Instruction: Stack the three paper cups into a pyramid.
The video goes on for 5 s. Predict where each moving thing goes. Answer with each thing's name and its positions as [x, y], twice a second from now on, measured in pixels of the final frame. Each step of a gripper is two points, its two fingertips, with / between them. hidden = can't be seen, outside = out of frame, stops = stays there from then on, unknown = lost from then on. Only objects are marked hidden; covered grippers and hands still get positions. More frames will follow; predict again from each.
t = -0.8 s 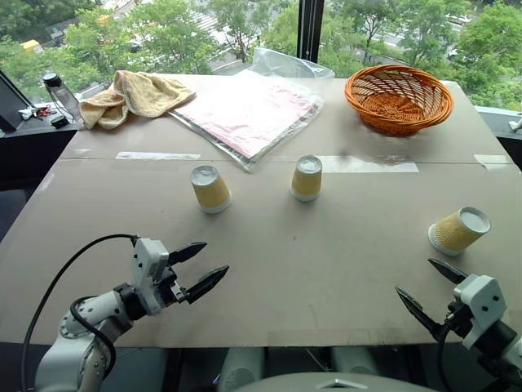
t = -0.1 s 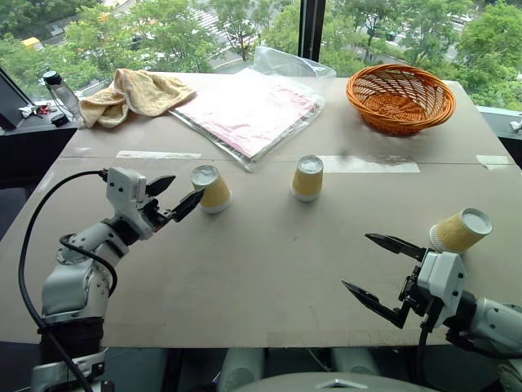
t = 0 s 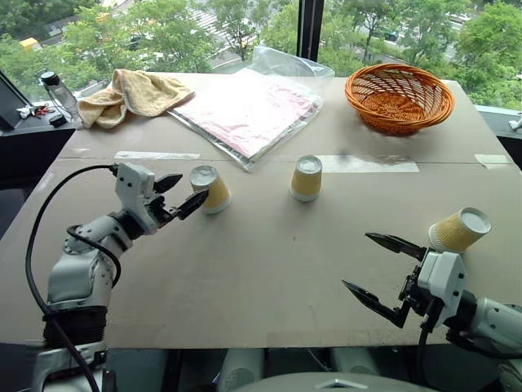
yellow paper cup: [210, 190] [247, 200] [277, 211] [287, 215] [285, 215] [282, 216] stops
yellow paper cup: [459, 231] [459, 231] [459, 231] [459, 231] [449, 227] [432, 220] [414, 213] [335, 223] [319, 226] stops
left gripper: [183, 174]/[209, 189] [230, 183]/[251, 199] [269, 193]/[285, 211] [280, 193]/[296, 218] [274, 193]/[289, 224] [267, 197]/[279, 231] [259, 201]/[268, 239] [212, 220]/[221, 255] [206, 222]/[213, 257] [206, 220]/[215, 255] [199, 224]/[208, 257]
right gripper: [342, 280]/[365, 234] [347, 280]/[376, 239] [354, 285]/[388, 249] [364, 282]/[401, 249] [377, 260]/[414, 234] [391, 232]/[426, 215] [406, 203]/[439, 195] [325, 222]/[344, 200] [307, 226]/[326, 202] [305, 198]/[328, 164] [307, 181]/[325, 151]

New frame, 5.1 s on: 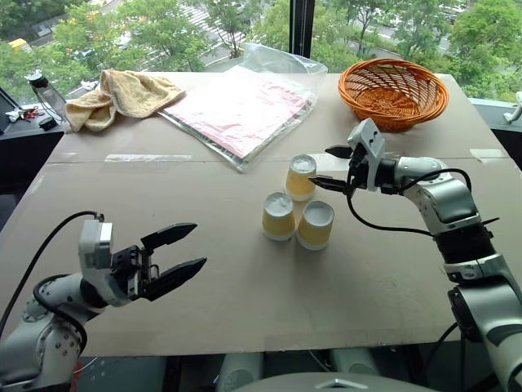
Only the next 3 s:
yellow paper cup: [301, 177] [301, 177] [315, 140] [307, 174] [302, 193] stops
left gripper: [197, 225]/[206, 258] [195, 229]/[206, 261] [197, 210]/[211, 240] [194, 192]/[203, 223] [194, 182]/[199, 213] [200, 183]/[206, 212] [204, 185]/[210, 213]
right gripper: [308, 178]/[325, 150] [287, 176]/[301, 152] [301, 138]/[320, 111] [291, 175]/[310, 143] [285, 195]/[302, 162] [293, 184]/[311, 142] [310, 173]/[329, 127]

